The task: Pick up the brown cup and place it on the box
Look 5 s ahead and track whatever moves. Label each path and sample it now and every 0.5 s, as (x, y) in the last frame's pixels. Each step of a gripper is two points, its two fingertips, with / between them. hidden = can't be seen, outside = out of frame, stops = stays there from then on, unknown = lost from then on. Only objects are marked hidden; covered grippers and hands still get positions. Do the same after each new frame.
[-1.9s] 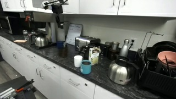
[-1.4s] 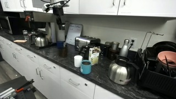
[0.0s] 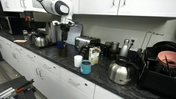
brown translucent cup: (63, 52) (63, 52) (63, 52) (63, 52) (63, 52) (63, 52) (64, 51) (65, 47) (64, 41) (65, 39) (66, 40)
gripper: (64, 44)/(63, 42) (64, 47)/(63, 44) (61, 51)/(60, 48) (62, 53)/(61, 50) (62, 53)/(62, 51) (63, 54)/(63, 53) (64, 53)/(64, 53) (67, 47)/(67, 47) (65, 41)/(65, 41) stops

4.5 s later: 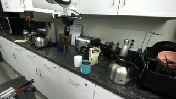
brown translucent cup: (65, 39) (66, 40) (75, 43) (79, 44) (80, 44) (83, 42) (91, 41) (98, 43) (105, 46) (103, 45) (99, 45)
white and green carton box: (94, 56) (94, 56) (94, 56) (94, 56) (94, 56) (94, 56) (95, 57) (98, 62) (100, 66) stops
gripper: (66, 40)/(66, 40) (66, 41)/(66, 41) (74, 45)/(74, 45) (79, 46)/(79, 46) (79, 46)/(79, 46) (81, 43)/(81, 43) (91, 43)/(92, 43) (104, 47)/(104, 47) (100, 47)/(101, 47) (99, 46)/(99, 46) (95, 45)/(95, 45)

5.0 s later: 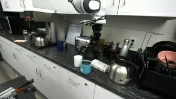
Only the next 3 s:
brown translucent cup: (99, 45) (96, 46) (97, 49) (97, 53) (98, 57) (98, 59) (98, 59)
gripper: (95, 45)/(95, 45) (92, 47)/(92, 47) (94, 49)/(94, 49) (93, 54)/(93, 54) (94, 57)/(94, 57) (95, 58)/(95, 58) (94, 58)/(97, 56)

